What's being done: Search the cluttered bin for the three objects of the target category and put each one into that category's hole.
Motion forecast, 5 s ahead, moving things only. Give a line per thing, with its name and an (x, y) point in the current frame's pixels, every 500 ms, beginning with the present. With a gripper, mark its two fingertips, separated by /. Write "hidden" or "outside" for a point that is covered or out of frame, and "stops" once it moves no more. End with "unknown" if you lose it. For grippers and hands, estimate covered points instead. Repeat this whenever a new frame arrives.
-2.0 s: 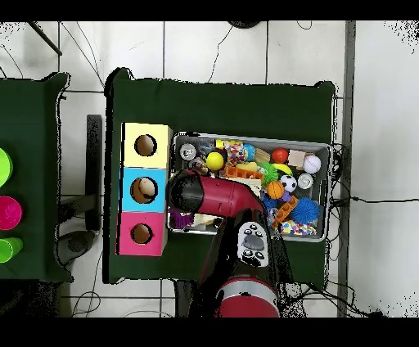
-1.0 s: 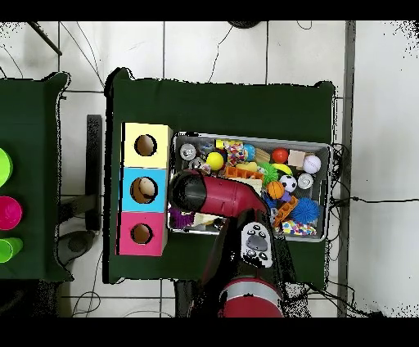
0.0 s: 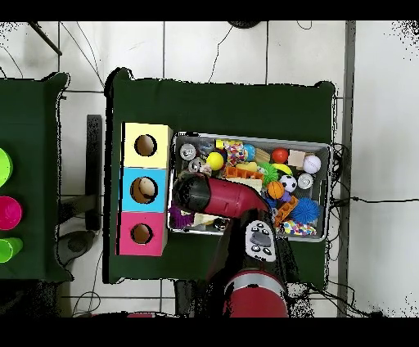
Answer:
crumpled paper ball: (204, 173) (208, 176) (209, 176) (204, 170) (202, 169) (195, 170) (175, 176) (174, 176) (175, 175) hidden hidden
gripper: (203, 181)/(209, 181) (208, 181)/(208, 181) (209, 180)/(209, 180) (201, 176)/(201, 176) (199, 175)/(199, 175) (190, 178)/(190, 178) (167, 182)/(167, 182) (170, 182)/(170, 182) (170, 180)/(170, 180) (169, 180)/(169, 180) (166, 175)/(166, 175)

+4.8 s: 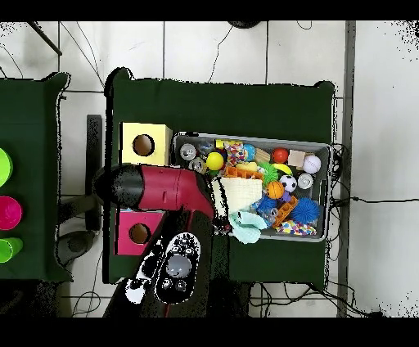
gripper: (167, 180)/(167, 180) (164, 166)/(164, 166) (162, 148)/(162, 148) (159, 142)/(159, 142) (150, 146)/(150, 146) (146, 151)/(146, 151) (148, 152)/(148, 152) (150, 151)/(150, 151) (150, 150)/(150, 150) (149, 149)/(149, 149) (145, 148)/(145, 148)

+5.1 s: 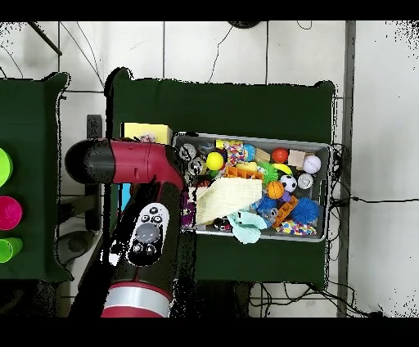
crumpled paper ball: (147, 143) (143, 142) (145, 142) (145, 142) (145, 142) (145, 141) (145, 137) stops
gripper: (144, 147)/(144, 147) (141, 146)/(148, 146) (140, 146)/(153, 146) (139, 146)/(152, 146) (139, 147)/(152, 147) (139, 147)/(152, 147) (137, 157)/(150, 157) (130, 161)/(144, 160) (129, 156)/(138, 156) (133, 156)/(133, 156) (131, 157)/(131, 157)

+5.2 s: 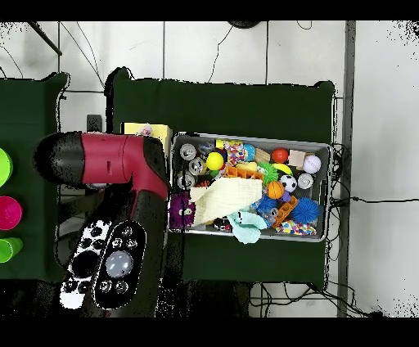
crumpled paper ball: (145, 134) (145, 134) (144, 135) (144, 137) (145, 139) (145, 142) (145, 143) (145, 144) hidden hidden hidden
gripper: (132, 154)/(132, 154) (136, 147)/(136, 147) (140, 149)/(140, 149) (143, 149)/(143, 149) (145, 145)/(145, 145) (151, 150)/(151, 150) (151, 149)/(151, 149) (151, 149)/(151, 149) (149, 153)/(149, 153) (146, 153)/(146, 153) (145, 156)/(145, 156)

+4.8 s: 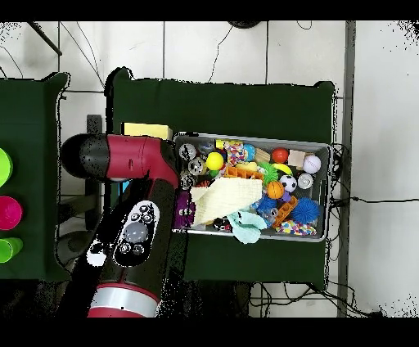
gripper: (146, 154)/(146, 154) (147, 160)/(147, 160) (165, 147)/(165, 147) (199, 142)/(199, 142) (214, 137)/(214, 137) (207, 130)/(222, 133) (214, 131)/(228, 134) (219, 131)/(233, 133) (220, 136)/(233, 139) (219, 143)/(232, 145) (219, 147)/(232, 150)

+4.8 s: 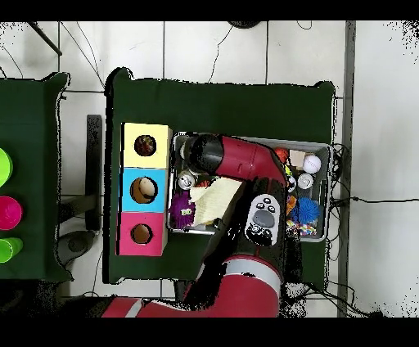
gripper: (219, 145)/(232, 148) (221, 148)/(233, 151) (224, 148)/(237, 151) (226, 151)/(238, 154) (225, 154)/(237, 158) (226, 155)/(237, 159) (226, 154)/(238, 158) (233, 160)/(233, 160) (226, 159)/(238, 162) (219, 156)/(232, 160) (216, 151)/(229, 155)

